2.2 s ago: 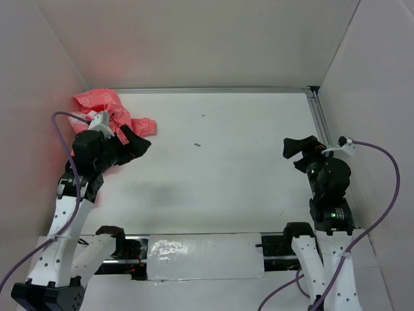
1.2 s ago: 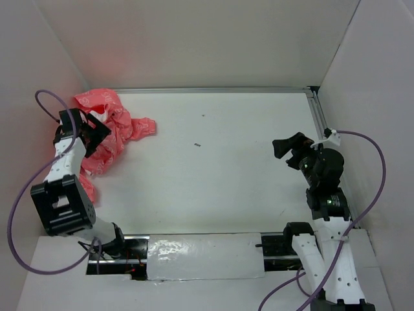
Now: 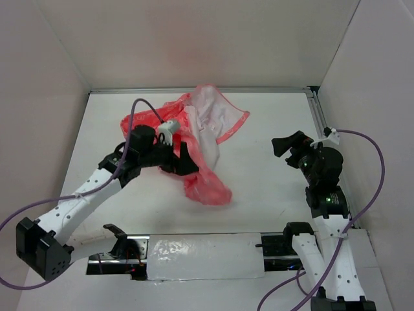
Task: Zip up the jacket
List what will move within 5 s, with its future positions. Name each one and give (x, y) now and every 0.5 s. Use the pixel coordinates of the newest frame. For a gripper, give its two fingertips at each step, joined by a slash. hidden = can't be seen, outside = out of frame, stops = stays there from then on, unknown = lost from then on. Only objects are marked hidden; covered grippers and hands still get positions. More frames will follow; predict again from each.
pink hooded jacket: (188, 141) (197, 150) (197, 150) (195, 150) (192, 146) (186, 132) (183, 132) (192, 162) (204, 171) stops
robot's left gripper: (183, 162)/(198, 166) (145, 170)/(163, 160) (137, 179)/(153, 166) (152, 160)/(152, 160) (145, 143)/(145, 143) (114, 81)/(114, 81) (63, 50)/(63, 50) (118, 52)/(118, 52) (143, 118)/(159, 107) (130, 166)/(145, 152) (128, 175)/(142, 159)
robot's right gripper: (274, 139)/(290, 148) (256, 141)/(273, 149) (239, 124)/(256, 131) (227, 130)/(244, 138) (228, 132)/(231, 134) (254, 102)/(254, 102) (343, 101)/(343, 101) (296, 120)/(296, 120) (260, 133)/(281, 142) (189, 196)/(206, 185) (173, 226)/(175, 224)

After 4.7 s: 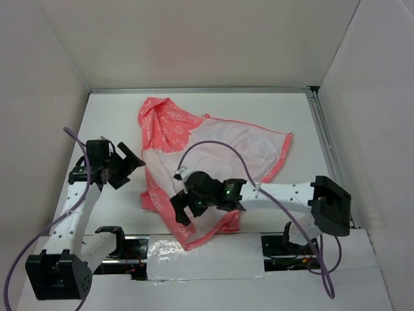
pink hooded jacket: (205, 170) (205, 170) (205, 170) (206, 169) (208, 165) (208, 165) (210, 159) (211, 156) (210, 157) (210, 157) (205, 156)
robot's left gripper: (129, 178)/(143, 163) (128, 176)/(142, 160) (128, 175)/(142, 160) (131, 176)/(145, 160) (137, 175)/(151, 161) (162, 184)/(179, 174) (166, 172)/(183, 162) (167, 141)/(183, 132) (157, 151)/(174, 143) (179, 190)/(197, 186) (171, 194)/(188, 188)
robot's right gripper: (177, 219)/(192, 205) (178, 212)/(178, 212) (179, 214)/(196, 200) (183, 216)/(183, 216) (239, 182)/(248, 185) (236, 173)/(256, 180) (217, 186)/(237, 187) (199, 203)/(219, 199) (262, 168)/(277, 183) (286, 174)/(295, 193) (279, 169)/(279, 169)

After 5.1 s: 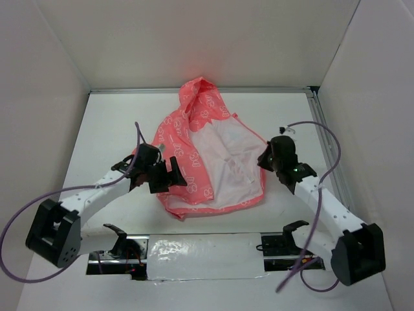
pink hooded jacket: (203, 155) (193, 164) (192, 165) (192, 165) (191, 166) (191, 166) (192, 165) stops
robot's left gripper: (169, 190)/(186, 184) (160, 192)/(177, 184) (160, 198)/(177, 190) (167, 200)/(184, 193) (160, 204)/(178, 196) (163, 205)/(181, 197) (164, 209)/(182, 200) (162, 208)/(180, 199) (172, 198)/(192, 193) (180, 206)/(198, 204) (186, 200)/(186, 200)
robot's right gripper: (259, 159)/(259, 159) (202, 217)/(206, 213) (200, 203)/(217, 194) (209, 187)/(219, 188) (178, 194)/(195, 189) (197, 211)/(216, 205) (226, 202)/(226, 202) (246, 192)/(257, 195) (228, 189)/(247, 190) (234, 191)/(252, 194) (225, 194)/(242, 195)

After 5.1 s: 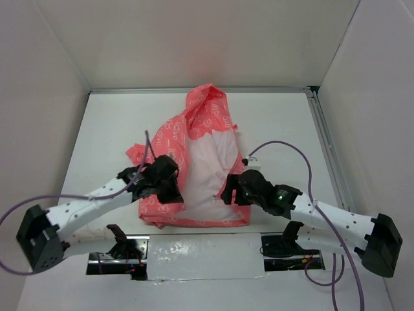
pink hooded jacket: (194, 165) (194, 166) (194, 167) (194, 167) (194, 166) (195, 166) (196, 163) (194, 146) (186, 145) (185, 150) (185, 151)
robot's left gripper: (182, 200)/(182, 200) (165, 213)/(167, 212) (165, 211)/(173, 207) (175, 212)/(175, 212) (176, 208)/(176, 208) (176, 209)/(176, 209) (182, 208)/(182, 208) (204, 173)/(204, 173) (185, 179)/(185, 179) (179, 190)/(179, 190) (180, 191)/(180, 191)
robot's right gripper: (221, 196)/(238, 196) (182, 190)/(198, 187) (180, 196)/(195, 192) (211, 202)/(227, 202) (223, 198)/(238, 198) (217, 185)/(235, 186) (232, 179)/(234, 180) (221, 168)/(222, 168) (214, 193)/(223, 189) (202, 204)/(221, 195) (206, 206)/(219, 203)

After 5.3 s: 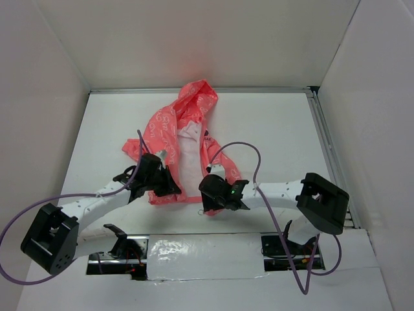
pink hooded jacket: (185, 151) (185, 152) (185, 152) (185, 153) (189, 160) (192, 165) stops
robot's left gripper: (180, 191)/(180, 191) (180, 192)/(180, 192) (180, 192)/(180, 192) (182, 192)/(182, 192) (187, 195)/(187, 195) (191, 195)/(191, 195) (192, 194)/(192, 194) stops
robot's right gripper: (204, 206)/(218, 203) (201, 209)/(220, 204) (206, 208)/(219, 206) (209, 205)/(209, 205) (209, 201)/(209, 201) (202, 205)/(202, 205) (201, 203)/(201, 203) (202, 199)/(202, 199) (204, 200)/(204, 200) (205, 203)/(205, 203) (204, 204)/(204, 204)

